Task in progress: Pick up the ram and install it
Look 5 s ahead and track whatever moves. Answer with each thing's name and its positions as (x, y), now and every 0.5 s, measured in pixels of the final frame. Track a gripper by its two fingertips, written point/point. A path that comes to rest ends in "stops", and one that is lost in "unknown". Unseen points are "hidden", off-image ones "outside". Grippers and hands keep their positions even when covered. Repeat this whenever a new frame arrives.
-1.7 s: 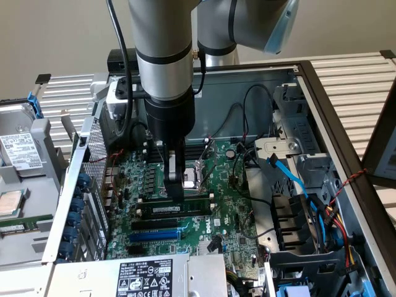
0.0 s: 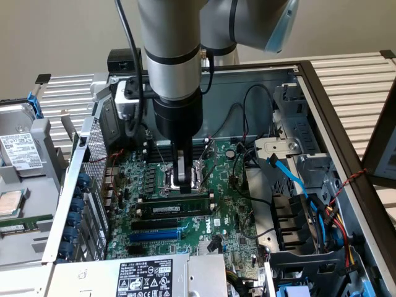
robot gripper: (185, 194)/(185, 191) (196, 195)/(196, 192) (197, 198)/(197, 195) (197, 199)/(197, 196) (196, 200)/(196, 197) (191, 201)/(191, 198) (187, 201)/(187, 198) (182, 202)/(182, 199) (177, 202)/(177, 199) (170, 202)/(170, 199) (163, 202)/(163, 199)

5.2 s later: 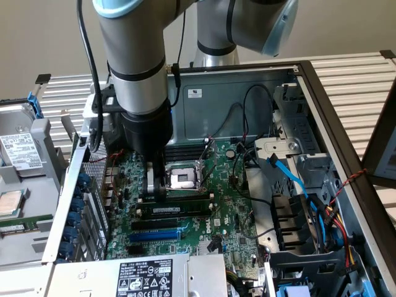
robot gripper: (160, 202)/(160, 199) (160, 203)/(160, 200) (160, 205)/(160, 202) (160, 202)/(160, 199) (159, 199)/(159, 196) (161, 197)/(161, 194) (165, 196)/(165, 192) (171, 195)/(171, 192) (172, 195)/(172, 191) (174, 194)/(174, 191) (176, 194)/(176, 191)

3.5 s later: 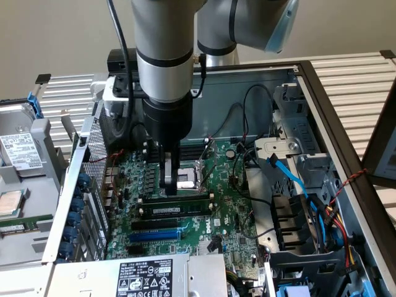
robot gripper: (171, 195)/(171, 192) (172, 195)/(172, 191) (174, 194)/(174, 191) (176, 194)/(176, 191) (178, 194)/(178, 191) (178, 193)/(178, 191) (178, 193)/(179, 191) (179, 193)/(180, 190) stops

